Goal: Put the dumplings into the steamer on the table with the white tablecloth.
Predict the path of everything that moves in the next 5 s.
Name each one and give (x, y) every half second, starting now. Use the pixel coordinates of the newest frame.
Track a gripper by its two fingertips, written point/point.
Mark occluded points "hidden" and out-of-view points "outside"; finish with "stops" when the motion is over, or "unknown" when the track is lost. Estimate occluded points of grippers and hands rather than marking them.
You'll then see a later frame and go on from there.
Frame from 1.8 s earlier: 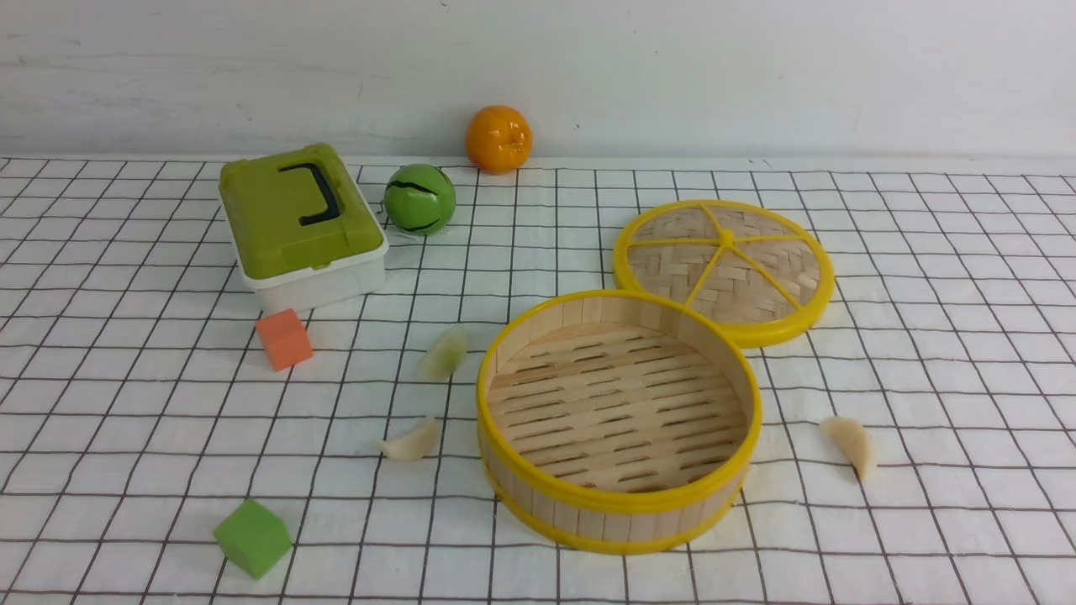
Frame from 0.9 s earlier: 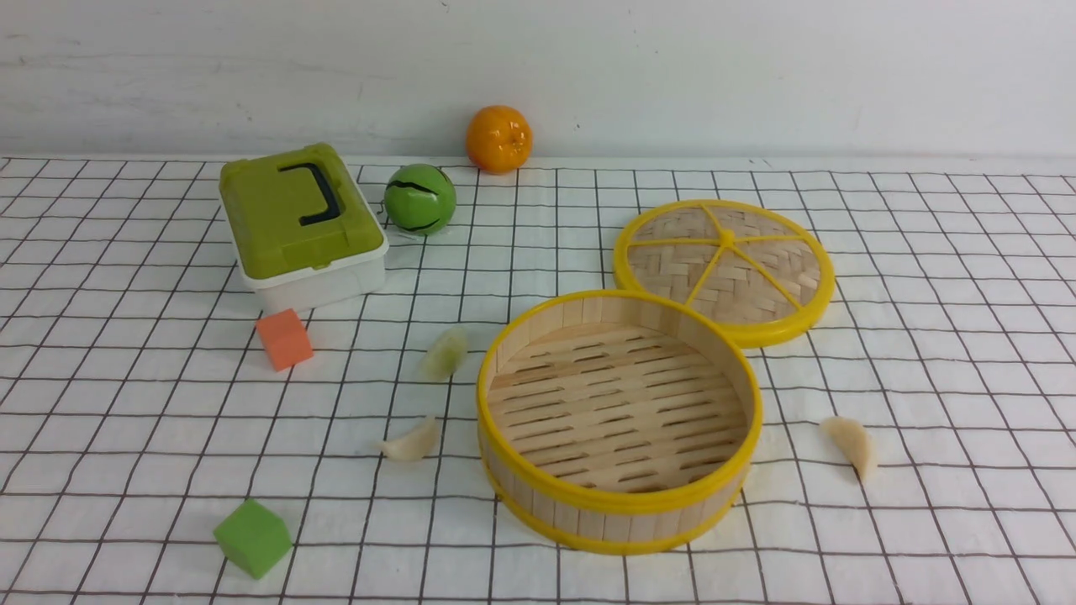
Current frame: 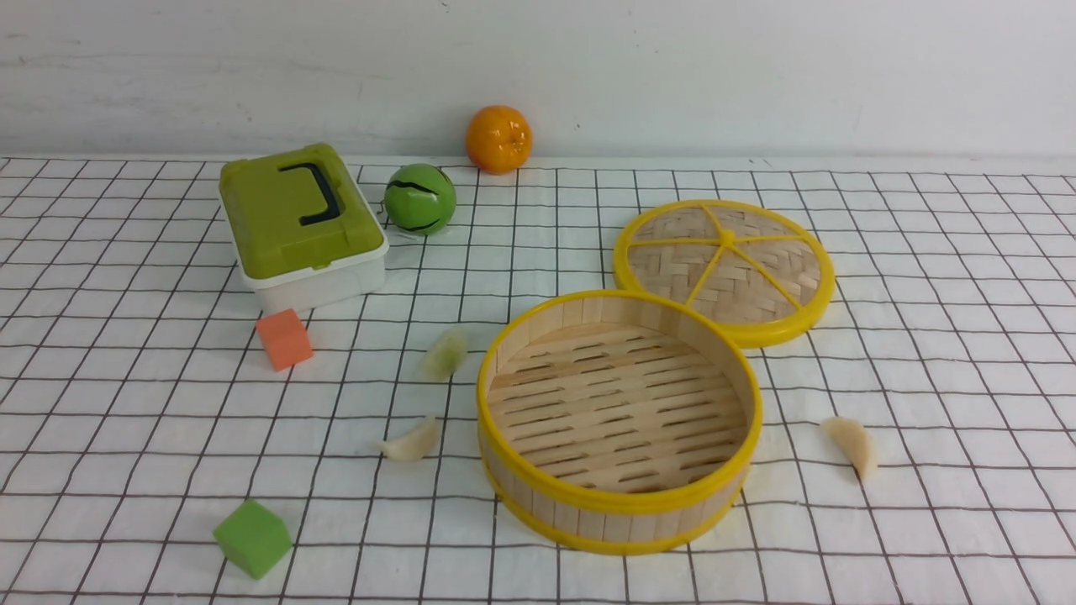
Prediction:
small white dumpling: (412, 442) (412, 442) (412, 442) (412, 442) (412, 442) (412, 442) (412, 442) (400, 432) hidden (642, 383) (644, 382)
robot's left gripper: outside outside (24, 585)/(1, 553) (1, 525)/outside outside (207, 503)/(256, 510) (353, 392)/(415, 418) (387, 441)/(423, 458) (483, 348)/(517, 361) (621, 377)/(656, 386) (603, 371)/(668, 390)
robot's right gripper: outside outside outside outside outside (991, 543)/(992, 542) outside outside outside outside outside

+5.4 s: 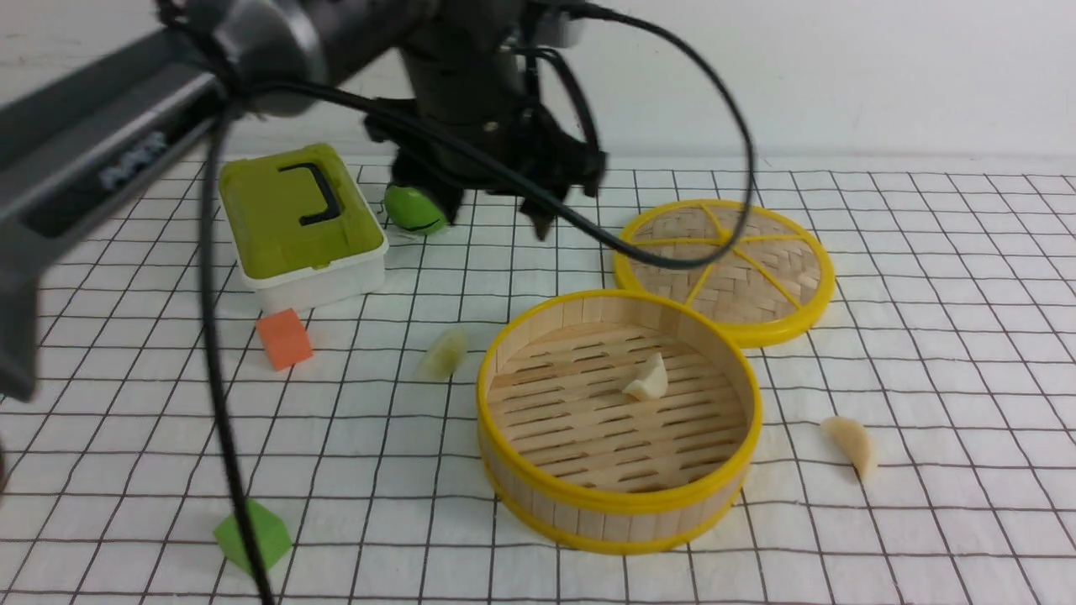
pale green dumpling: (444, 355) (444, 355) (453, 334) (469, 301) (507, 300) (582, 380) stops
cream dumpling: (851, 445) (851, 445) (851, 445) (851, 445) (851, 445) (851, 445) (851, 445) (851, 445) (852, 446) (859, 436) (779, 406)
robot's left gripper: (455, 203)/(536, 224) (363, 280)/(432, 300) (413, 349)/(461, 366) (432, 358)/(458, 366) (524, 298)/(558, 305) (566, 391)/(597, 397) (530, 323)/(590, 337) (314, 399)/(334, 403) outside outside outside
robot's right gripper: outside outside outside outside outside outside outside (962, 516)/(1004, 506) (830, 440)/(891, 425) (825, 446)/(861, 436) (798, 335)/(822, 326)

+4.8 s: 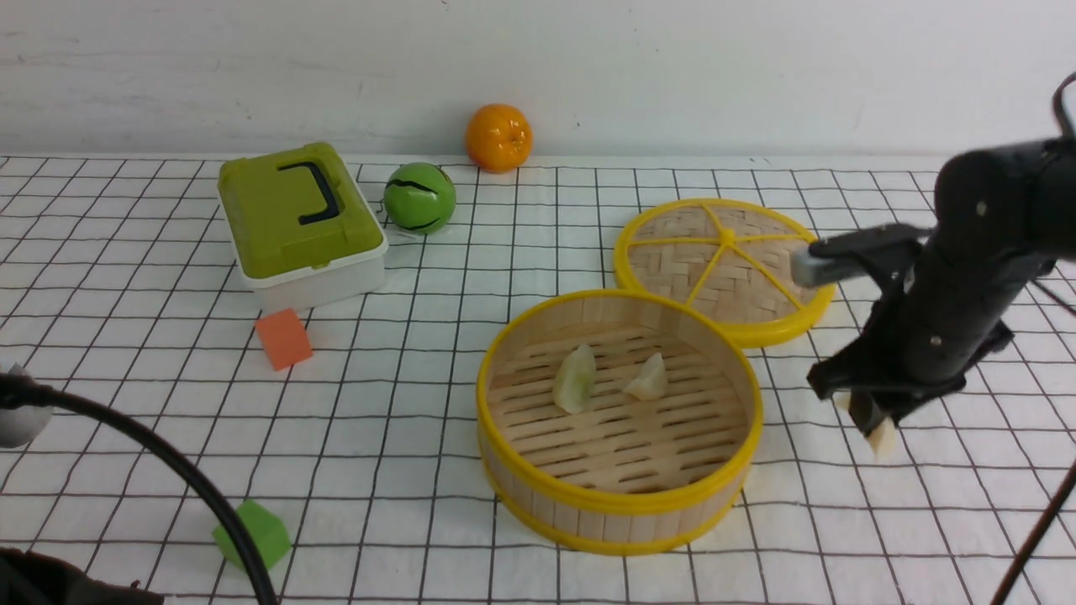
cream dumpling: (868, 420) (646, 385) (622, 444) stops
robot's right gripper: (854, 422)/(877, 415) (635, 360)/(657, 348) (601, 437)/(632, 421) (691, 272)/(724, 258) (924, 304)/(925, 304) (973, 320)/(974, 319) outside outside outside stops

